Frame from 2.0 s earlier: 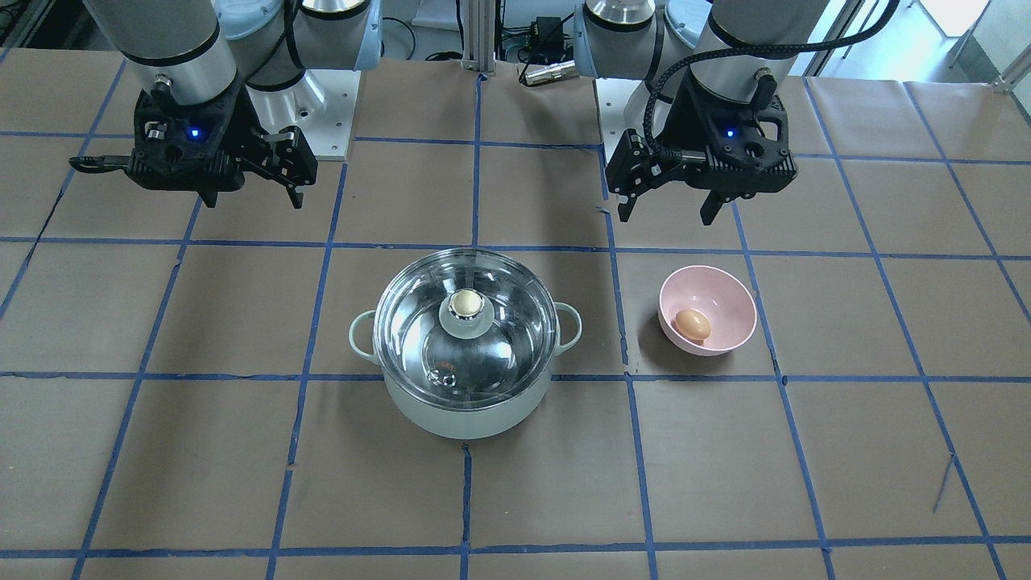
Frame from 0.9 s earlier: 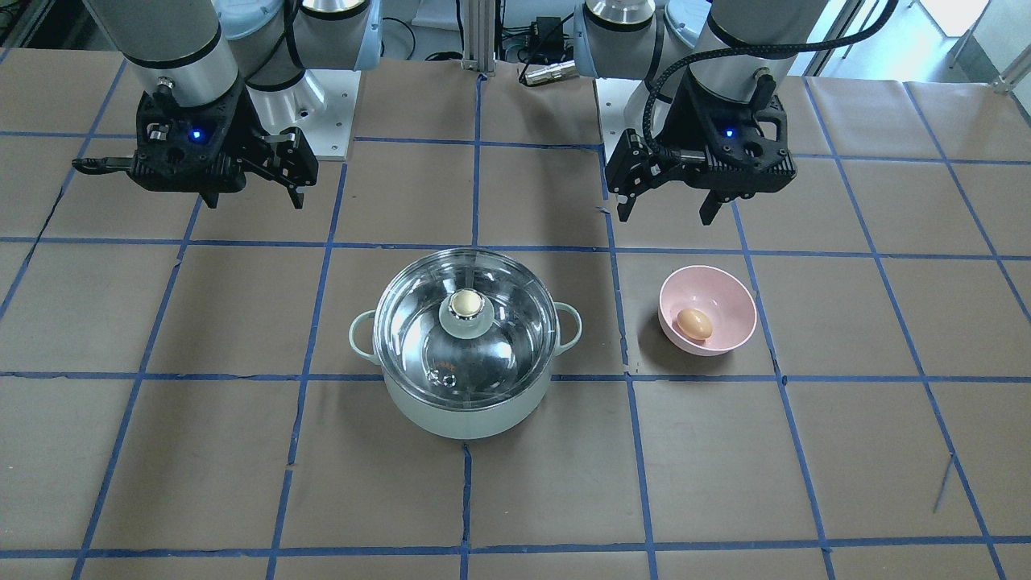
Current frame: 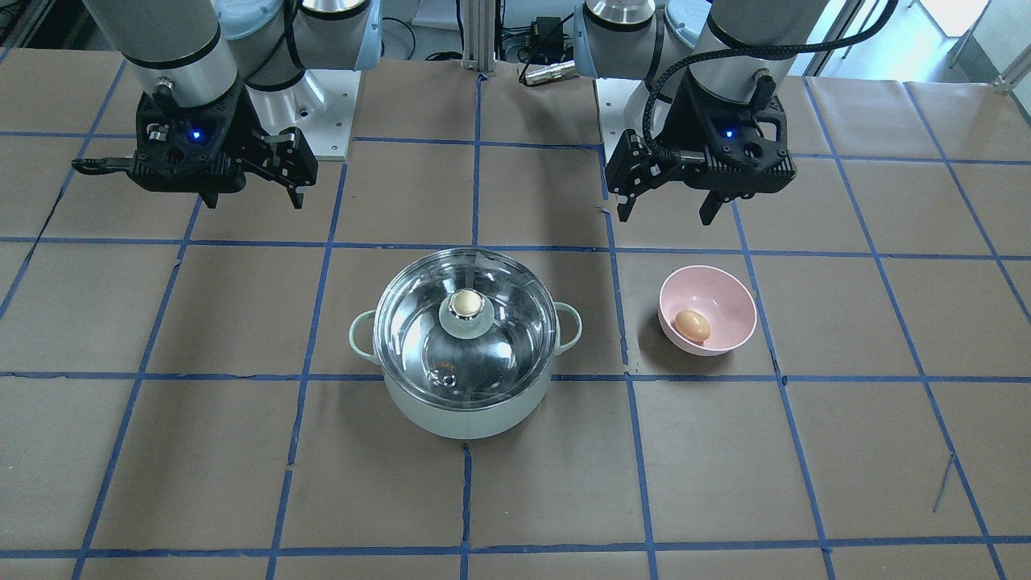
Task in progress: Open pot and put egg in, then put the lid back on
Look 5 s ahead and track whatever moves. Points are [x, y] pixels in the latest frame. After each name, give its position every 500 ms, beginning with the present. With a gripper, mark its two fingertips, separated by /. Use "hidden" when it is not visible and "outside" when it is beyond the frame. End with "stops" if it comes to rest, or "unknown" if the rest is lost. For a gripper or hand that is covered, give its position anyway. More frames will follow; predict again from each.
robot's left gripper: [699, 221]/[625, 218] [701, 222]/[627, 219] [739, 249]/[673, 245] [737, 270]/[677, 267] [727, 278]/[671, 276] [727, 285]/[672, 285] [721, 292]/[669, 291] [725, 306]/[673, 307] [724, 313]/[672, 315] stops

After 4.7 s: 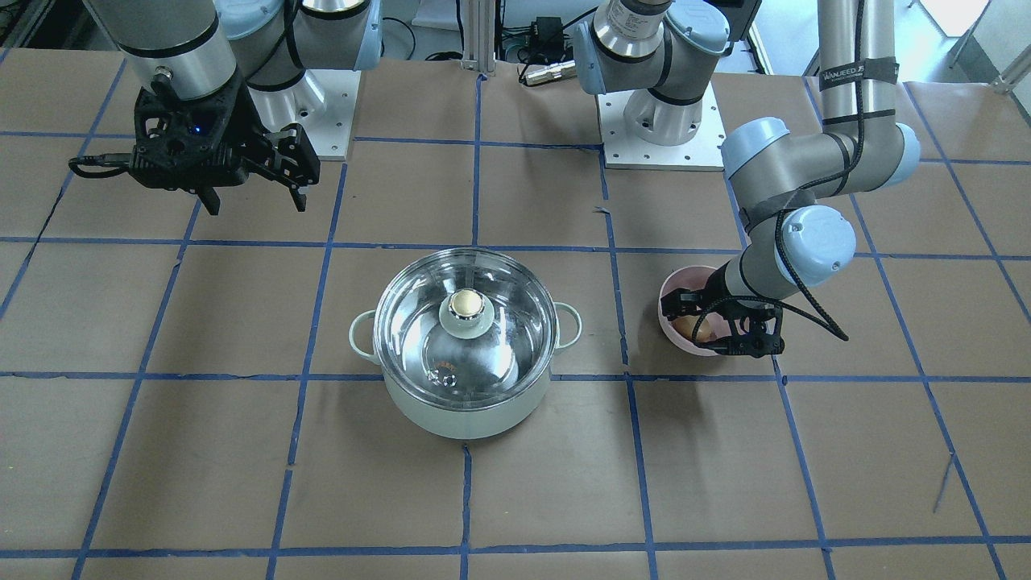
glass pot lid: [466, 324] [466, 324] [466, 324] [466, 324] [466, 324] [466, 324] [466, 324] [466, 324] [465, 324] [458, 323] [435, 309]
robot's left gripper: [720, 314]/[670, 315] [717, 315]/[671, 316] [717, 315]/[671, 315] [716, 315]/[669, 315] [712, 313]/[669, 314] [703, 314]/[676, 315] stops
robot's right gripper: [300, 209]/[221, 211] [301, 209]/[220, 211] [301, 209]/[222, 212] [303, 211]/[224, 213] [325, 227]/[244, 230] [448, 278]/[371, 281] [496, 304]/[424, 306] [493, 306]/[425, 308] [490, 311]/[430, 312] [480, 317]/[443, 318] [462, 297]/[423, 298]

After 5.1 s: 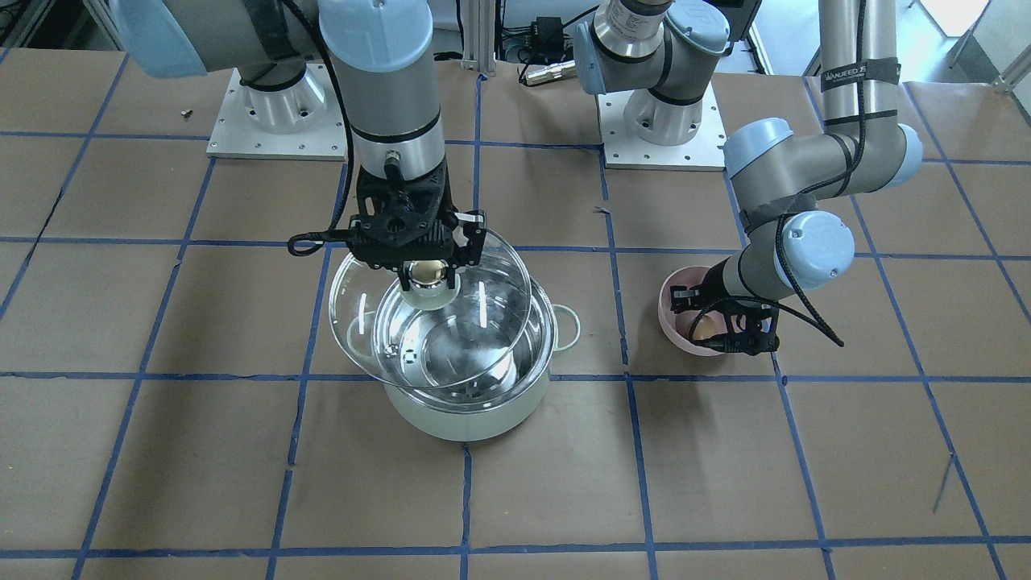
glass pot lid: [430, 306] [319, 257] [264, 236] [249, 233] [234, 231] stops
robot's left gripper: [700, 308]/[677, 308] [705, 304]/[671, 305] [706, 300]/[668, 301] [705, 300]/[668, 301] [713, 316]/[677, 317] [718, 323]/[681, 324] [718, 326]/[682, 327] stops
robot's right gripper: [449, 288]/[409, 289] [340, 239]/[295, 240] [253, 210]/[207, 210] stops

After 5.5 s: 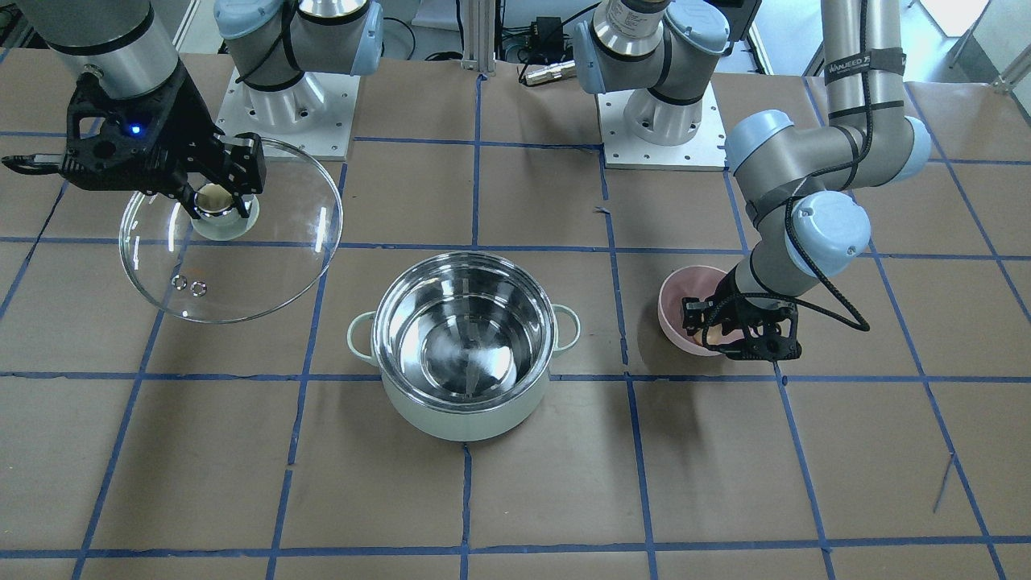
glass pot lid: [230, 230] [230, 230] [230, 230] [230, 230] [229, 230] [229, 230] [231, 230] [235, 230] [243, 232] [313, 257] [383, 283]
brown egg: [720, 332] [682, 305] [638, 293] [580, 320] [521, 347] [473, 367] [478, 352] [484, 348] [493, 356] [493, 366] [494, 375]
robot's left gripper: [719, 329]/[689, 329] [724, 292]/[692, 292] [643, 279]/[608, 281] [530, 310]/[495, 314] [493, 328]/[459, 332] [487, 335]/[453, 339] [490, 332]/[450, 337] [508, 285]/[440, 284] [602, 203]/[528, 197] [696, 191]/[620, 191] [712, 196]/[636, 193]
robot's right gripper: [247, 214]/[203, 214] [247, 214]/[202, 214] [246, 214]/[201, 215] [244, 214]/[200, 215] [244, 214]/[200, 215] [245, 214]/[201, 215] [247, 214]/[203, 215] [248, 214]/[204, 215] [265, 215]/[221, 215] [381, 232]/[339, 231] [438, 262]/[397, 261]

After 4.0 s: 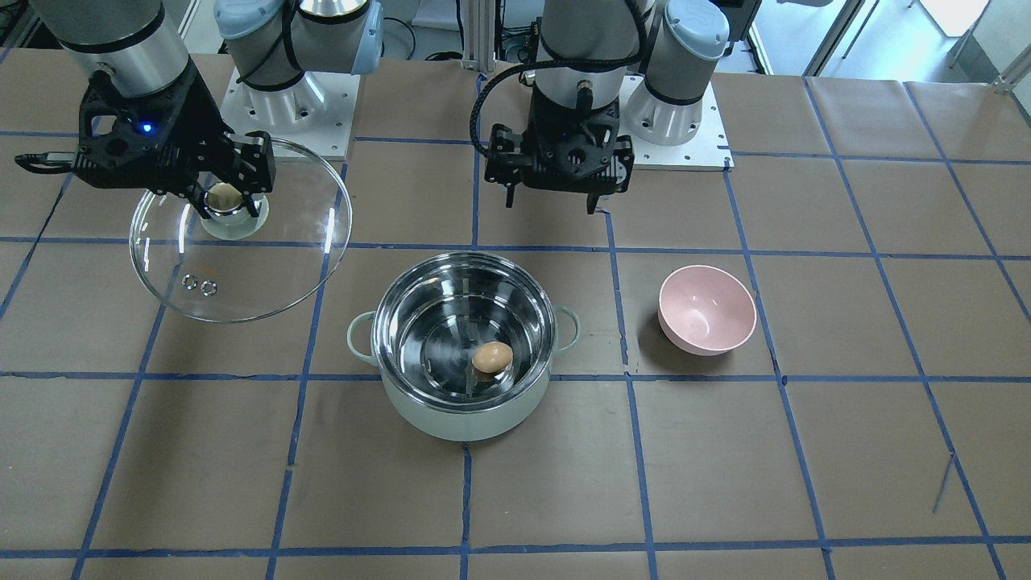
glass pot lid: [240, 230] [310, 256] [380, 282] [450, 308] [462, 315] stops
brown egg: [493, 356] [493, 365] [494, 375] [495, 384] stops
robot's left gripper: [597, 205]/[523, 199] [693, 191]/[617, 191] [712, 196]/[636, 193] [713, 196]/[637, 192] stops
robot's right gripper: [263, 215]/[219, 215] [376, 231]/[334, 230] [436, 260]/[394, 260] [476, 289]/[437, 289] [480, 296]/[443, 295] [485, 295]/[448, 294] [488, 301]/[451, 301] [487, 307]/[447, 308] [477, 305]/[404, 308] [356, 264]/[274, 262] [286, 223]/[200, 219]

